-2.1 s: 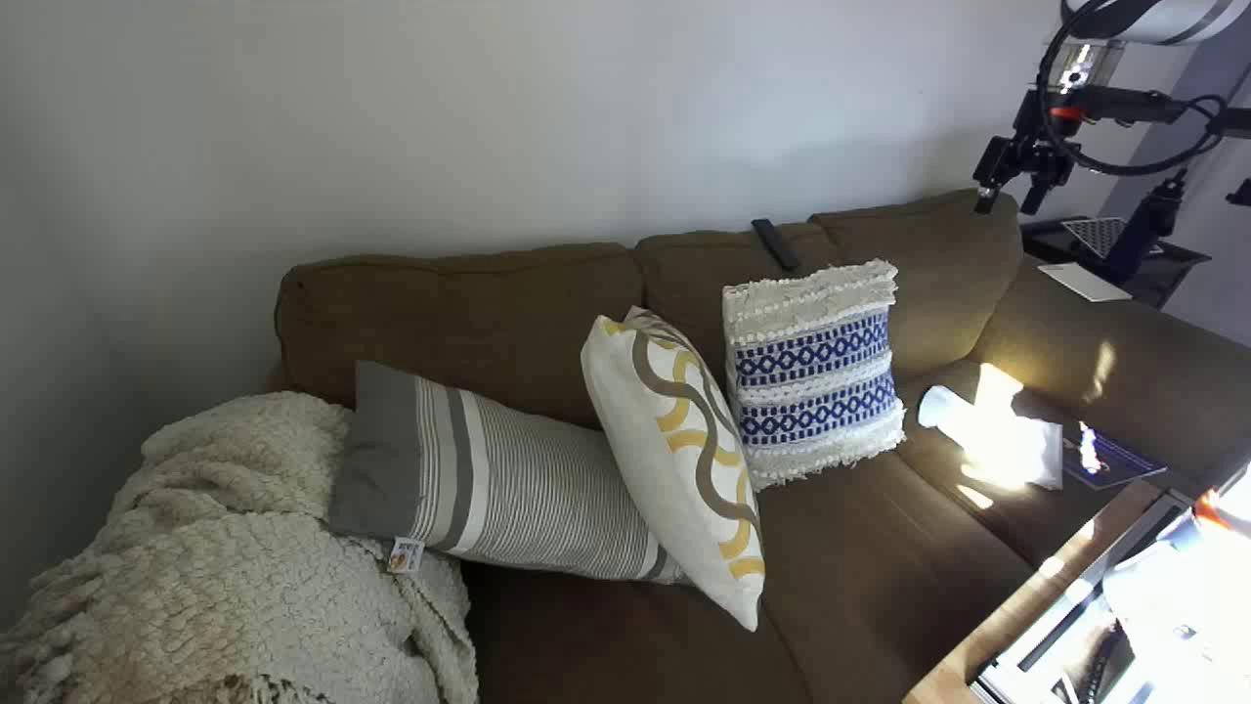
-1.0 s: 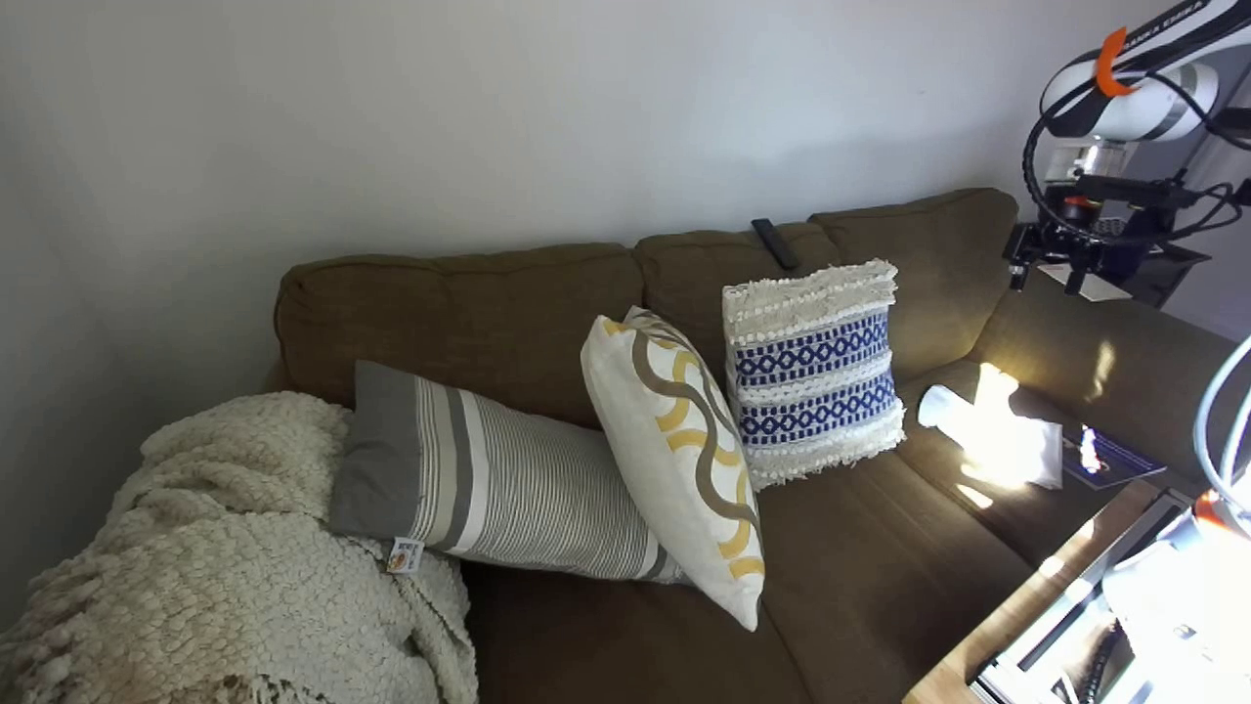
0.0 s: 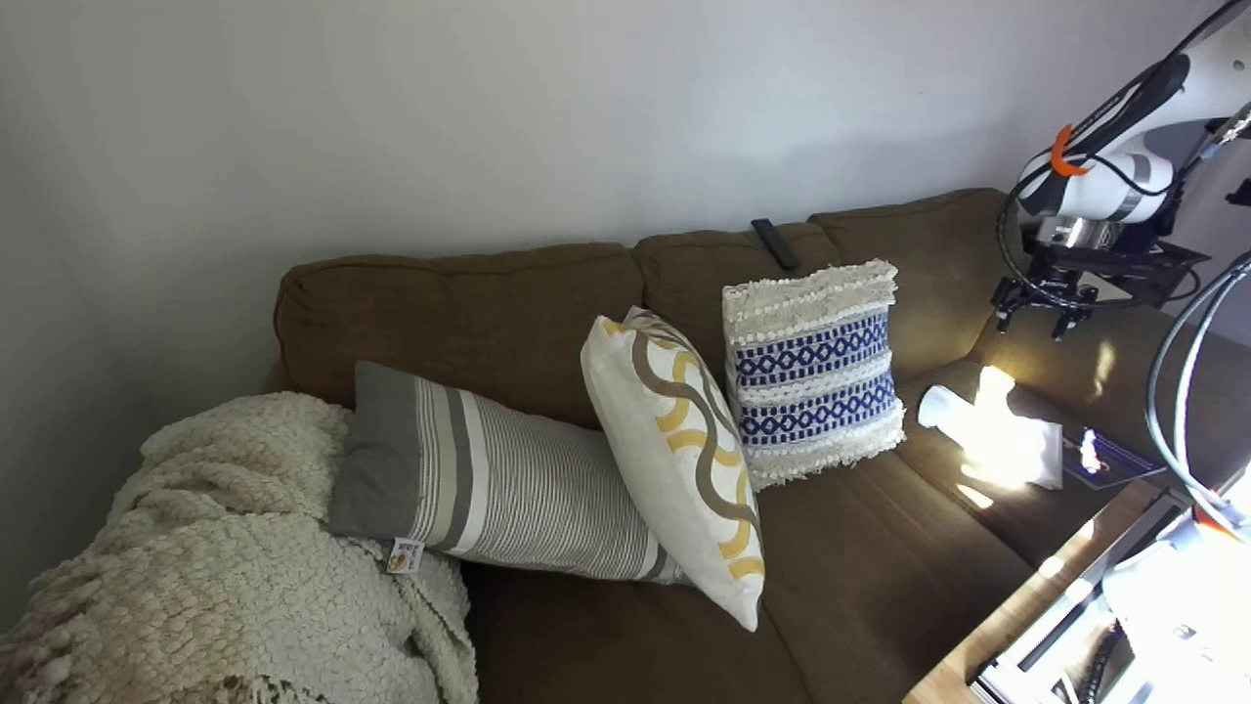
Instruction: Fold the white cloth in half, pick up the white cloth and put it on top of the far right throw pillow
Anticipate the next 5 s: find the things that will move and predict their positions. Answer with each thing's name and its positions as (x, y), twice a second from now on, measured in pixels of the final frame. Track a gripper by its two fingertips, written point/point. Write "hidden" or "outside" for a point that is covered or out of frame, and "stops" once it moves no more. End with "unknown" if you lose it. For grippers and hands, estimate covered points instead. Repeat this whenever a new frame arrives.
white cloth: (997, 438) (997, 438) (997, 438) (997, 438) (997, 438) (997, 438) (997, 438) (997, 438) (997, 438) (1002, 436) (1022, 433)
gripper: (1054, 339)/(1004, 332) (1091, 400)/(1038, 390) (1090, 427)/(1038, 416) (1089, 453)/(1043, 430) (1099, 464)/(1055, 439) (1086, 450)/(1045, 428) (1073, 465)/(1036, 441) (1080, 474)/(1043, 450) (1058, 474)/(1039, 461) (1058, 451)/(1055, 449) (1107, 422)/(1104, 420)

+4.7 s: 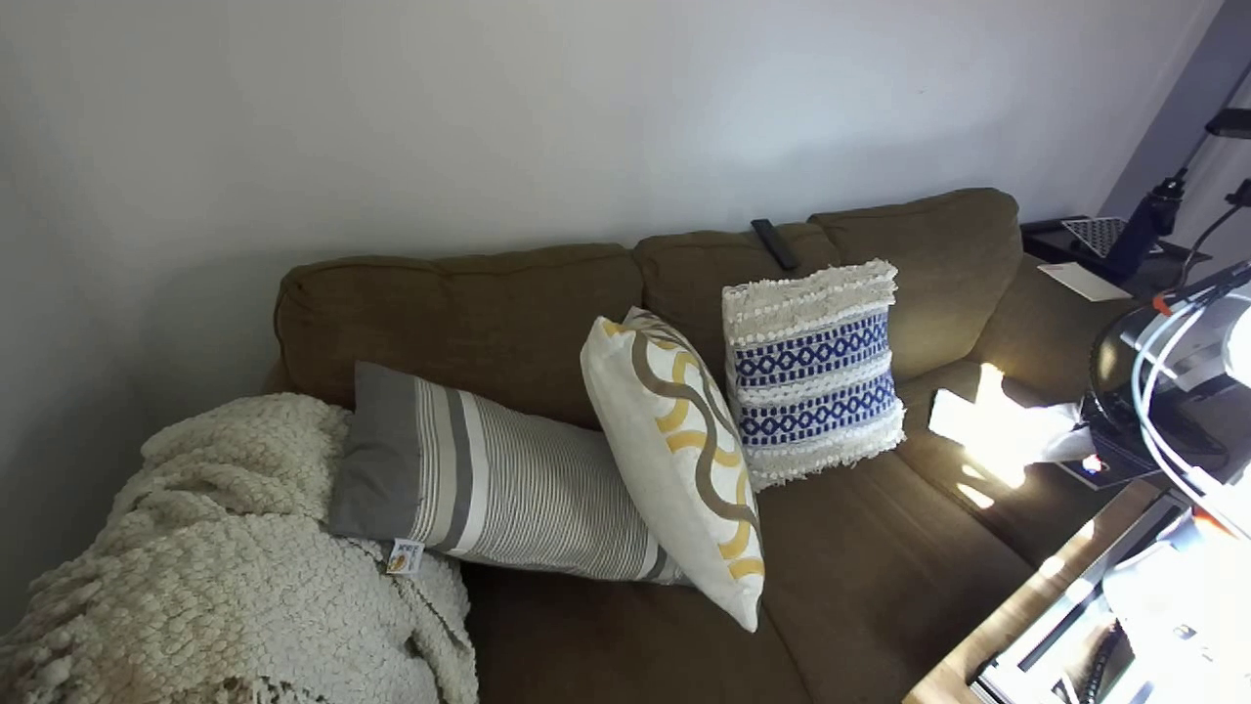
white cloth: (1009, 432) (1033, 434) (1016, 431) (1005, 437) (1000, 438) (999, 438) (999, 438) (999, 438) (999, 438) (995, 435) (969, 418)
gripper: (1076, 435)/(1074, 433) (1095, 417)/(1093, 416) (1031, 412)/(1029, 411) (992, 422)/(987, 419) (1023, 416)/(999, 405) (1062, 429)/(1028, 411) (1057, 450)/(1020, 433) (1059, 464)/(1021, 445) (1035, 473)/(1009, 456) (1020, 459)/(1013, 454) (995, 424)/(991, 422)

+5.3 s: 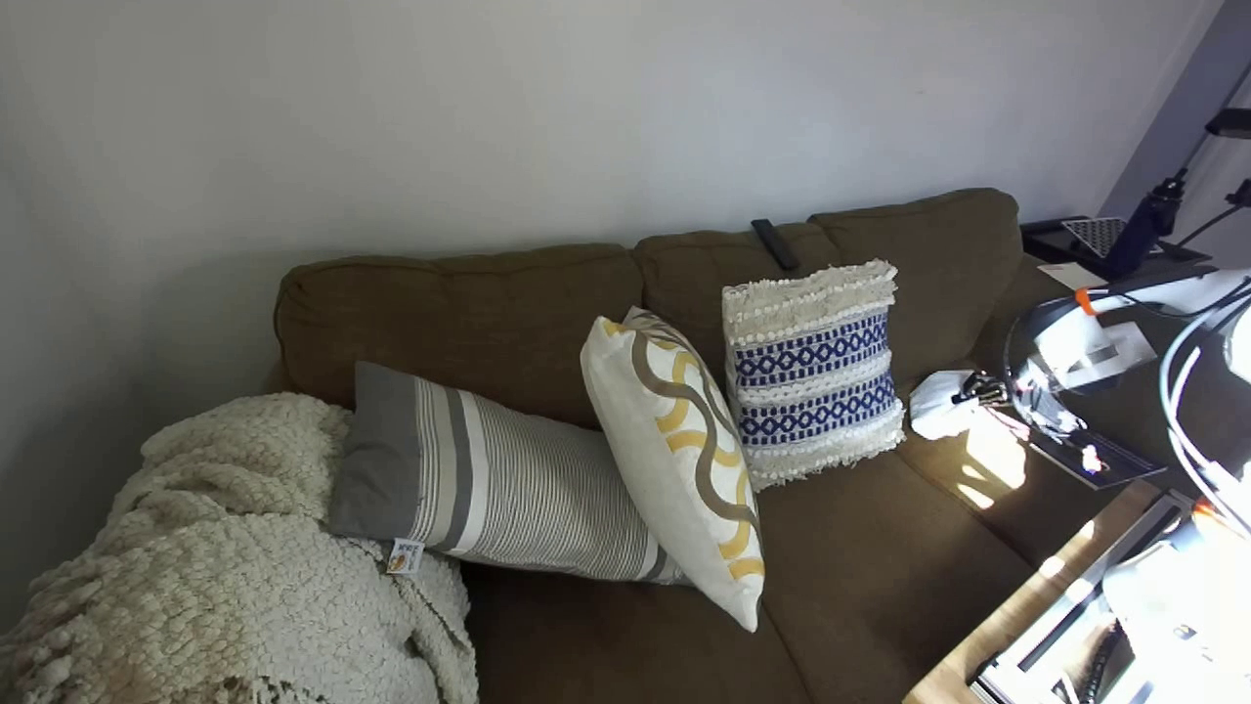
white cloth: (946, 403) (925, 350) (905, 296) (881, 238) (838, 198) (792, 140) (794, 150) (823, 204) (813, 237) (786, 194) (791, 235)
gripper: (957, 404)/(954, 402) (934, 390)/(931, 389) (893, 338)/(890, 338) (865, 239)/(861, 241) (864, 203)/(860, 204) (817, 130)/(814, 130) (792, 119)/(790, 117) (840, 183)/(838, 180) (826, 219)/(825, 215) (803, 164)/(803, 159) (807, 234)/(806, 229)

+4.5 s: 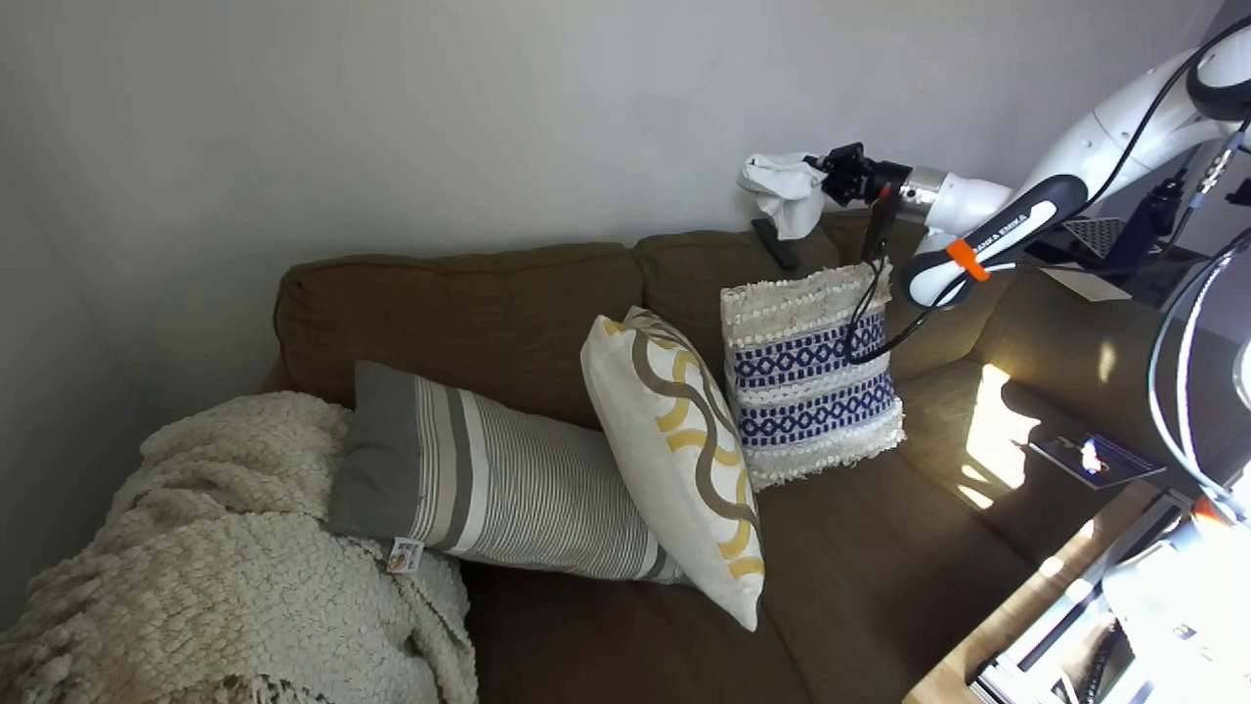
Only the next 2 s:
white cloth: (784, 192) (791, 239) (789, 257) (781, 260) (774, 264)
gripper: (803, 168)/(803, 164) (808, 237)/(807, 232) (807, 260)/(806, 256) (796, 268)/(795, 264) (810, 232)/(808, 217)

